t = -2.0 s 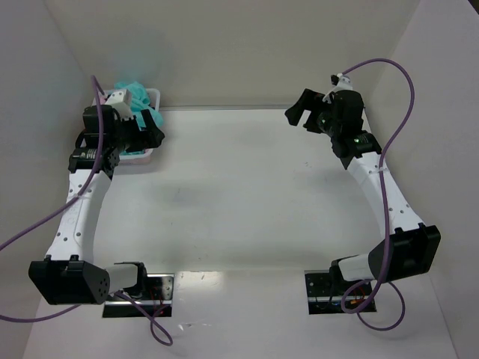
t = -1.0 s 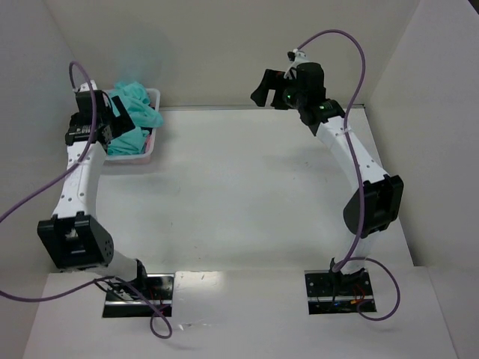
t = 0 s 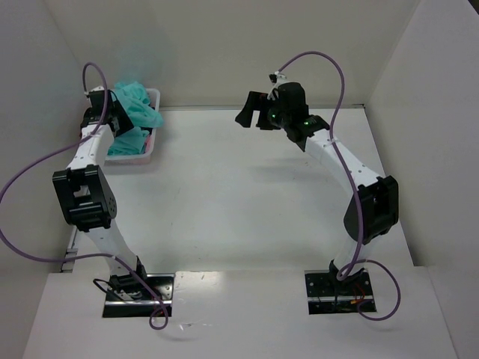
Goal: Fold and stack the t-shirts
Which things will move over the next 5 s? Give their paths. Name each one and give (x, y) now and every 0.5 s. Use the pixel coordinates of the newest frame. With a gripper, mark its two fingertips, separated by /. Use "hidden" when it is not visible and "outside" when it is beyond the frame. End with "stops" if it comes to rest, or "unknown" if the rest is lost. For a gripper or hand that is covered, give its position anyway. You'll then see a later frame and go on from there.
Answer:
teal t-shirt: (132, 120) (132, 120) (130, 120) (130, 120) (130, 120) (131, 118) (145, 120) (160, 139) (169, 154) (183, 146) (201, 128)
robot's left gripper: (113, 134)/(128, 126) (120, 130)/(120, 130) (103, 131)/(125, 119) (110, 146)/(124, 137) (123, 138)/(123, 138) (109, 70)/(109, 70) (140, 67)/(140, 67) (142, 62)/(142, 62) (148, 58)/(148, 58) (152, 72)/(152, 72) (145, 55)/(145, 55)
robot's right gripper: (236, 119)/(257, 121) (235, 117)/(255, 119) (234, 120)/(254, 122) (234, 123)/(254, 125) (235, 123)/(255, 125) (233, 119)/(253, 121) (217, 126)/(234, 122) (187, 140)/(205, 126) (159, 136)/(161, 133) (213, 76)/(213, 76) (267, 58)/(267, 58)

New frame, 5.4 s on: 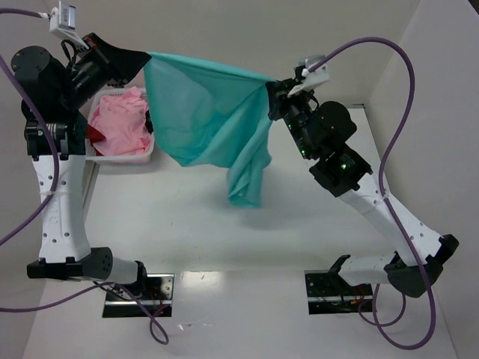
teal t-shirt: (213, 116) (226, 131) (245, 143) (240, 155) (232, 169) (214, 190) (214, 187) (215, 187) (218, 184) (242, 123) (241, 99)
robot's left gripper: (148, 53)/(148, 53) (165, 52)/(165, 52) (168, 89)/(168, 89) (150, 135)/(150, 135) (158, 122)/(158, 122) (162, 120)/(162, 120) (168, 114)/(168, 114) (170, 114)/(170, 114) (170, 114)/(170, 114) (144, 89)/(144, 89) (97, 63)/(97, 63)
robot's right gripper: (268, 78)/(268, 78) (268, 108)/(268, 108) (298, 86)/(298, 86) (269, 109)/(269, 109) (272, 134)/(273, 134) (263, 160)/(289, 160) (255, 189)/(274, 191) (259, 197)/(274, 199) (273, 185)/(273, 185) (336, 62)/(336, 62) (392, 28)/(392, 28)

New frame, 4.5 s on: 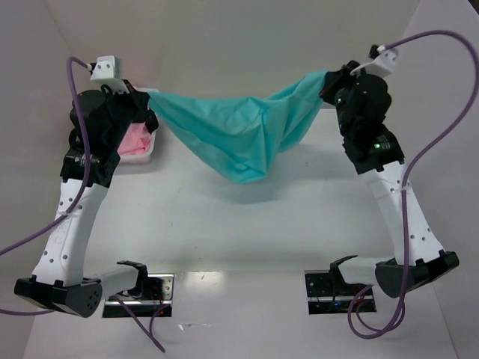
teal t-shirt: (242, 126) (241, 101) (237, 96) (244, 103) (275, 134) (273, 185) (263, 201) stops
robot's left gripper: (148, 93)/(148, 93) (101, 63)/(101, 63) (74, 68)/(74, 68) (92, 71)/(92, 71) (156, 92)/(156, 92) (179, 151)/(179, 151) (173, 173)/(192, 165) (208, 203)/(228, 202) (201, 209)/(222, 206) (213, 213)/(231, 212) (215, 207)/(234, 206)
robot's right gripper: (329, 73)/(329, 73) (382, 30)/(382, 30) (423, 27)/(423, 27) (399, 29)/(399, 29) (390, 64)/(390, 64) (335, 93)/(335, 93) (298, 130)/(298, 130) stops

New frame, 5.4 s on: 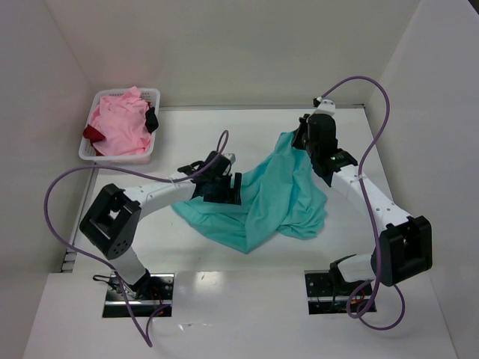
teal t-shirt: (262, 200) (262, 200) (261, 200) (258, 190) (263, 172) (250, 138) (252, 137) (249, 128) (258, 144) (259, 165) (250, 154)
robot's left gripper: (221, 202)/(240, 204) (220, 209)/(232, 212) (226, 207)/(226, 207) (232, 154)/(232, 154) (201, 139)/(201, 139) (156, 128)/(156, 128) (147, 114)/(147, 114) (143, 96)/(143, 96) (160, 120)/(160, 120) (187, 119)/(187, 119) (181, 113)/(181, 113)
robot's right gripper: (296, 132)/(296, 132) (297, 131)/(297, 131) (297, 131)/(297, 131) (301, 126)/(301, 126) (319, 98)/(319, 98) (353, 67)/(353, 67) (354, 65)/(354, 65) (361, 62)/(361, 62) (381, 94)/(381, 94) (331, 100)/(331, 100) (324, 91)/(324, 91)

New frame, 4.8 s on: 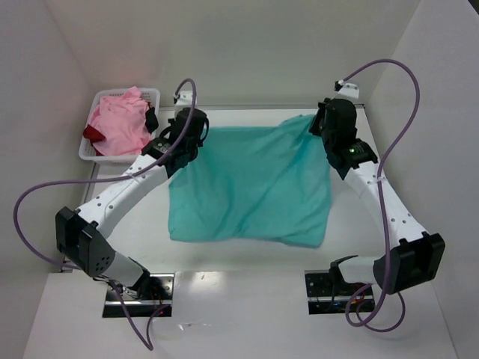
teal t-shirt: (253, 182) (246, 121) (232, 143) (178, 196) (181, 181) (185, 176) (189, 173) stops
robot's left gripper: (188, 133)/(188, 133) (167, 93)/(167, 93) (103, 114)/(103, 114) (181, 133)/(181, 133) (164, 101)/(164, 101) (161, 104)/(161, 104) (160, 112)/(160, 112) (155, 115)/(155, 115) (154, 116)/(154, 116) (152, 116)/(152, 116) (149, 116)/(149, 116)
robot's right gripper: (318, 116)/(318, 116) (339, 79)/(339, 79) (411, 88)/(411, 88) (309, 125)/(310, 125) (236, 171)/(256, 163) (197, 220)/(213, 206) (167, 207)/(176, 200) (164, 229)/(176, 222) (162, 217)/(175, 213) (166, 214)/(174, 212) (176, 207)/(176, 207)

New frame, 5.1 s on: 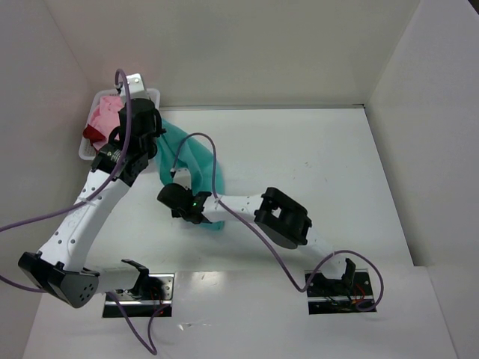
teal t-shirt: (191, 175) (198, 166) (242, 155) (237, 138) (254, 153) (245, 211) (253, 199) stops
robot's left gripper: (149, 116)/(149, 116) (148, 114)/(148, 114) (146, 104)/(146, 104) (119, 97)/(119, 97) (122, 117)/(122, 117) (182, 150)/(182, 150) (187, 155)/(187, 155) stops
robot's right gripper: (178, 206)/(178, 206) (241, 141)/(241, 141) (309, 113)/(309, 113) (363, 99)/(363, 99) (381, 113)/(381, 113) (315, 152)/(315, 152) (325, 161)/(325, 161) (302, 163)/(321, 175) (285, 184)/(298, 192) (286, 194)/(298, 203) (289, 195)/(293, 197)

